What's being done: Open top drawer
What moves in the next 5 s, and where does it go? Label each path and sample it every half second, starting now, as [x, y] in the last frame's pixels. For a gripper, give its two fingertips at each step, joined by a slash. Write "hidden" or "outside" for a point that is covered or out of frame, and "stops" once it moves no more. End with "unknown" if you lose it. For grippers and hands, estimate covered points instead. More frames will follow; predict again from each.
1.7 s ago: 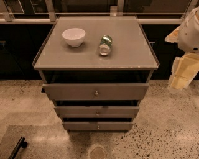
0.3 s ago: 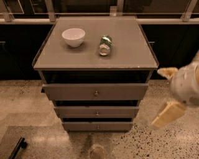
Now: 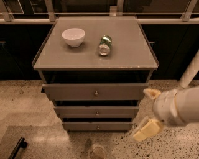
robot gripper: [144, 91]/[133, 139] [132, 103]/[123, 127] [126, 108]/[120, 120] [124, 110]/[122, 115] [121, 104]/[120, 107] [116, 97]/[115, 99] [108, 92]/[107, 94] [113, 88]/[112, 90] [118, 82]/[116, 84] [121, 79]/[120, 81] [121, 76]/[120, 78]

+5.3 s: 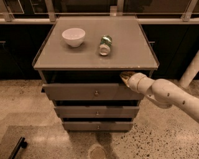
gray top drawer: [96, 77] [96, 77] [96, 77] [96, 77] [96, 77] [96, 78] [96, 79] [96, 80] [96, 81] [96, 82] [96, 83]
robot gripper: [121, 73]/[120, 75] [119, 74]/[118, 77] [118, 75]/[117, 77] [118, 75]/[117, 77] [118, 75]/[117, 78] [118, 77]/[117, 80] [117, 79]/[116, 81] [116, 80]/[115, 82] [116, 81]/[115, 83] [115, 82]/[115, 84] [115, 84]/[115, 86]

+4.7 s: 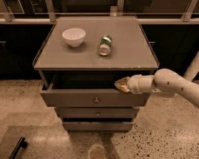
gray top drawer: [96, 82] [96, 84] [96, 85] [96, 86] [96, 86] [96, 86] [96, 87] [96, 90] [96, 93] [96, 95] [96, 98]
robot gripper: [115, 82]/[115, 84] [115, 85]/[115, 87] [116, 87]/[115, 90] [116, 89]/[115, 91] [115, 85]/[114, 87] [113, 82]/[113, 84] [110, 86]/[110, 88] [107, 90]/[107, 92] [108, 93]/[107, 95] [108, 95]/[108, 97] [109, 98]/[109, 100]

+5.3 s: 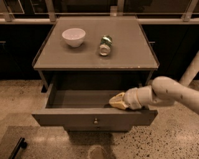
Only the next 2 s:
gray top drawer: [96, 99] [96, 102] stops

